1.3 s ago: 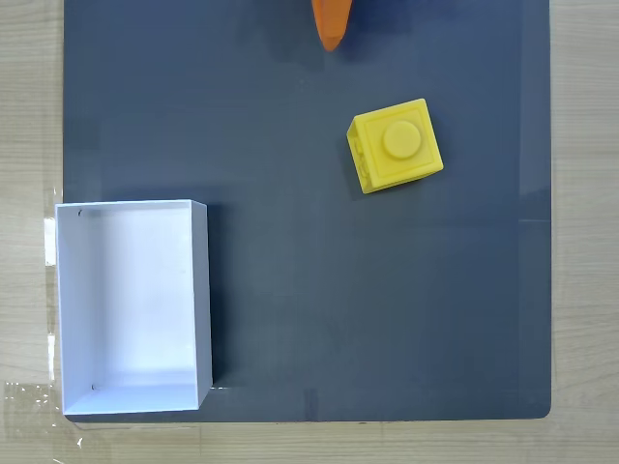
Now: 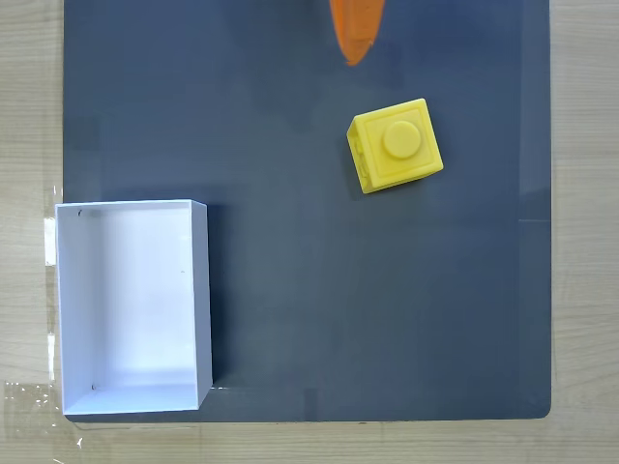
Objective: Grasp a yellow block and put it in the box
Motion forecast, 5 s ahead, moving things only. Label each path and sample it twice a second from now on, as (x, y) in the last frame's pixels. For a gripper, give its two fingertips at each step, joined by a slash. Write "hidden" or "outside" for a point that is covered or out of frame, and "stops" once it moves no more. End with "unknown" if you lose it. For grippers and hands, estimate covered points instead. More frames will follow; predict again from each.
yellow block: (395, 146) (395, 146) (395, 146) (393, 147) (392, 149) (348, 220) (239, 284) (78, 328) (103, 340) (125, 351) (125, 351)
gripper: (349, 54)/(351, 56) (380, 53)/(391, 72) (372, 70)/(413, 156) (382, 112)/(421, 185) (382, 124)/(405, 167) (404, 142)/(435, 189) (166, 278)/(142, 341) (111, 309)/(77, 363) (133, 306)/(108, 357) (143, 307)/(104, 405) (218, 243)/(201, 288)

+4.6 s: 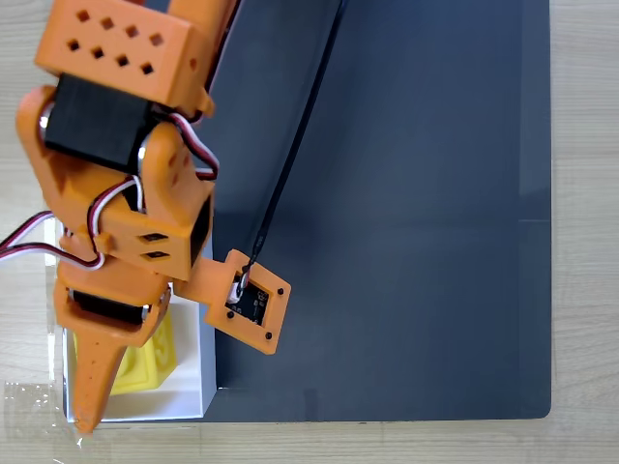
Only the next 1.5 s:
gripper: (146, 311)/(108, 413) (265, 205)/(262, 218) (332, 83)/(332, 85) (323, 70)/(323, 72)

